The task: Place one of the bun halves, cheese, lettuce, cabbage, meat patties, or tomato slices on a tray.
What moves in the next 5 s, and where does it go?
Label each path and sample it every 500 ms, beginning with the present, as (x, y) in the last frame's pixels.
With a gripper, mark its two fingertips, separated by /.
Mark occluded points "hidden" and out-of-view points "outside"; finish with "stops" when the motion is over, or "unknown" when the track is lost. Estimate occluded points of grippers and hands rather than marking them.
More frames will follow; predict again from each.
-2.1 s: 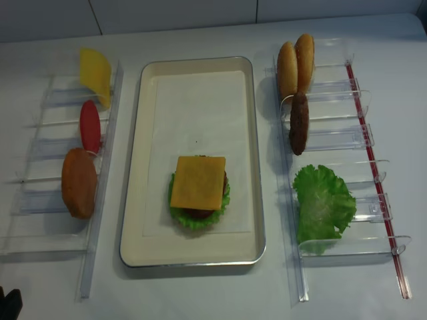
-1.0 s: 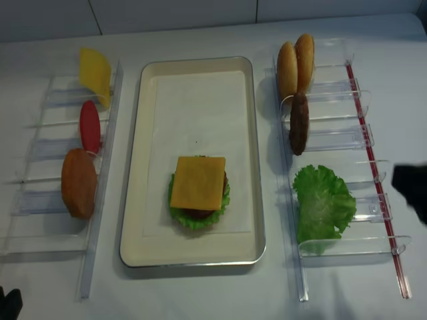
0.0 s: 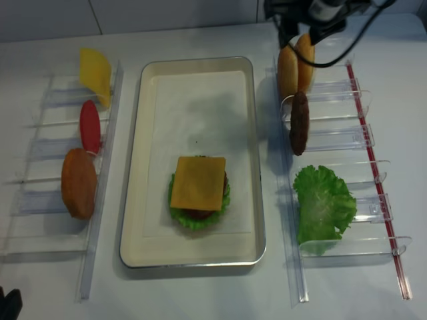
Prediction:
sesame top bun: (288, 71) (288, 71) (288, 71) (286, 70) (264, 81) (236, 96) (212, 122) (194, 162) (192, 169) (194, 170) (195, 172)
right gripper: (283, 47)/(314, 43) (273, 59)/(302, 56) (271, 66)/(301, 64) (277, 63)/(298, 60) (258, 70)/(274, 71) (232, 81)/(246, 86) (210, 105)/(223, 112) (193, 146)/(207, 155) (191, 154)/(204, 163) (194, 155)/(206, 164) (195, 158)/(207, 167)

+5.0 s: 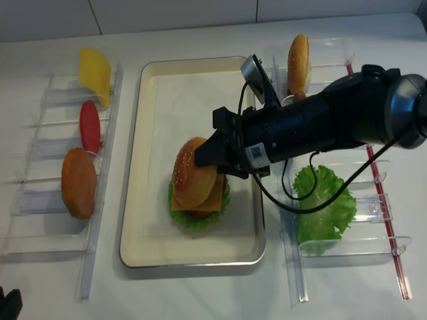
sesame top bun: (195, 172) (196, 176) (198, 179) stops
right gripper: (195, 158)/(207, 167) (197, 164)/(209, 172) (199, 169)/(211, 179) (214, 148)/(234, 155) (230, 127)/(256, 131) (242, 111)/(274, 112) outside outside outside outside outside

